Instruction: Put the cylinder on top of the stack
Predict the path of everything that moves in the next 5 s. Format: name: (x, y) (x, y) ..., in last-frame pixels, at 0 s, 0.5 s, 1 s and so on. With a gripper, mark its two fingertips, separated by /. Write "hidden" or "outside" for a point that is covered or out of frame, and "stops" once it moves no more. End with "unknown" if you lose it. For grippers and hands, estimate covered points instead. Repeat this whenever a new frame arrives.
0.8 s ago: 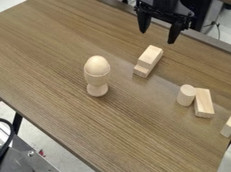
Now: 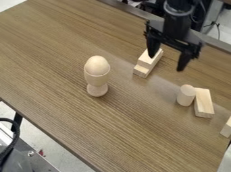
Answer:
wooden cylinder: (186, 95) (186, 95) (186, 95) (186, 95) (183, 89) (179, 75) (167, 42) (156, 32) (153, 33) (153, 40) (152, 42)
black robot gripper: (151, 58)/(179, 71) (158, 66)/(185, 81) (166, 75)/(192, 90) (173, 84)/(198, 100) (172, 82)/(193, 95) (169, 72)/(187, 81) (157, 41)/(175, 46) (147, 31)/(163, 35) (144, 31)/(160, 36) (144, 38)/(160, 42) (143, 40)/(159, 45)

